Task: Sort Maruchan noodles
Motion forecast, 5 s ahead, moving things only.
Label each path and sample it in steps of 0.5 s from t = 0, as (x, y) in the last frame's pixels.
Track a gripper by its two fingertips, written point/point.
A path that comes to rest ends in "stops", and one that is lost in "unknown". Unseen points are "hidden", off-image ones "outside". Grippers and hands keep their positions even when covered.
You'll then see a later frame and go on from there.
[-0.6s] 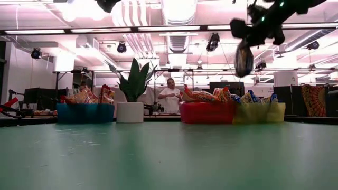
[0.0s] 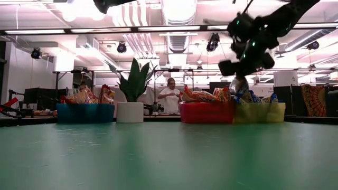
blue noodle packet: (239, 90) (240, 89) (242, 89) (245, 92) (247, 94) stops
robot's left gripper: outside outside outside outside (118, 10)/(118, 10) (93, 23)/(93, 23) (87, 31)/(87, 31) (89, 33)/(89, 33) (89, 34)/(89, 34) (90, 37)/(90, 37) (91, 39)/(91, 39)
robot's right gripper: (237, 77)/(237, 77) (243, 85)/(246, 84) (231, 63)/(237, 62) (238, 93)/(238, 93) (233, 67)/(233, 67) (244, 55)/(244, 55) (251, 30)/(251, 30) (254, 41)/(254, 41) (259, 59)/(259, 59) (258, 63)/(258, 63) (257, 65)/(257, 65)

